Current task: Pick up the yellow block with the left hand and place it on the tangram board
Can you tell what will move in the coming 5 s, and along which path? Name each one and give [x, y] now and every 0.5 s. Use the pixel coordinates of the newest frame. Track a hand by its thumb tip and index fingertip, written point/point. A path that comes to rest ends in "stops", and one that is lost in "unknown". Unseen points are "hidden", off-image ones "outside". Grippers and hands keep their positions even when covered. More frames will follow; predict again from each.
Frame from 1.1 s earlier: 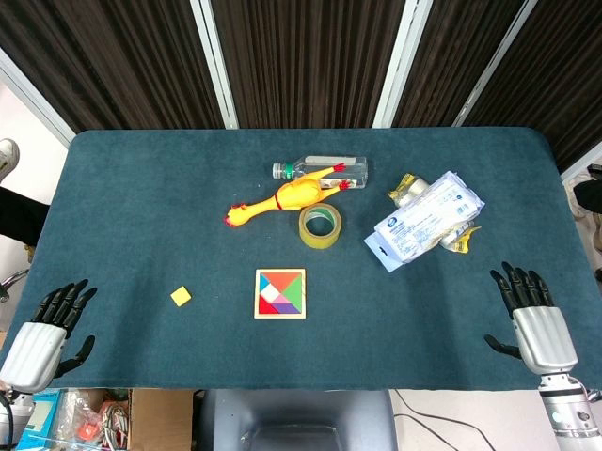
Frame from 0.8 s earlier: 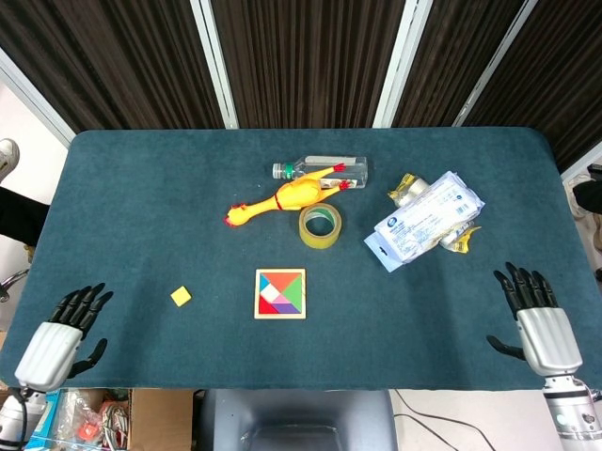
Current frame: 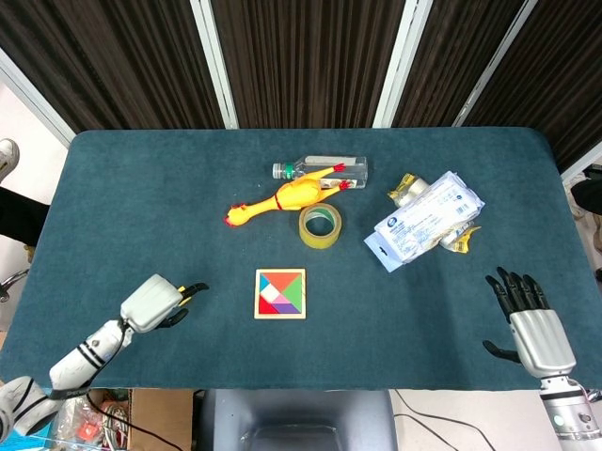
yellow square block: [181, 296] [182, 296] [181, 297] [181, 296] [181, 295] [182, 294] [203, 296] [237, 295] [257, 292] [269, 295] [270, 295]
left robot hand: [186, 310]/[207, 287] [184, 304]/[205, 279] [180, 305]/[197, 285] [179, 305]/[195, 286] [178, 304]/[193, 286] [179, 302]/[192, 285] [201, 305]/[214, 286] [234, 304]/[248, 284] [254, 301]/[267, 281] [265, 303]/[278, 285] [268, 304]/[281, 286]

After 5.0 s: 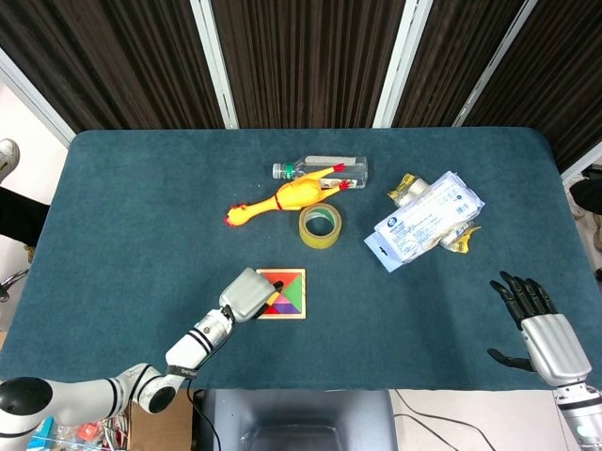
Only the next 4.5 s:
left robot hand: [268, 304]/[281, 286] [270, 304]/[283, 286] [269, 303]/[283, 284] [267, 303]/[282, 283] [264, 303]/[280, 282] [263, 303]/[279, 282] [265, 302]/[280, 280] [268, 302]/[283, 279] [262, 299]/[280, 272] [158, 318]/[166, 276]
right robot hand: [488, 350]/[491, 282] [489, 350]/[493, 281] [490, 350]/[495, 281] [492, 350]/[497, 281] [492, 350]/[496, 281] [491, 350]/[495, 282] [492, 350]/[497, 281] [494, 350]/[499, 281] [495, 350]/[499, 282] [478, 354]/[477, 288]

